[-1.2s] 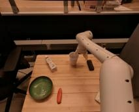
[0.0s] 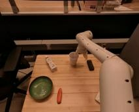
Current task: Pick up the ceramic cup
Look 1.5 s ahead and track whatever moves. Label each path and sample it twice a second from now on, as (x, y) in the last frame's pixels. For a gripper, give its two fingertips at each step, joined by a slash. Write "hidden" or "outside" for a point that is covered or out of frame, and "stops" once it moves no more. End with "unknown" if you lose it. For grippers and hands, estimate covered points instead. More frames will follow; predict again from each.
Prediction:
white cup: (74, 58) (74, 58) (75, 58) (75, 56)
robot's right gripper: (85, 59)/(75, 56) (80, 58)/(77, 57) (79, 56)/(79, 56) (80, 54)/(79, 54)

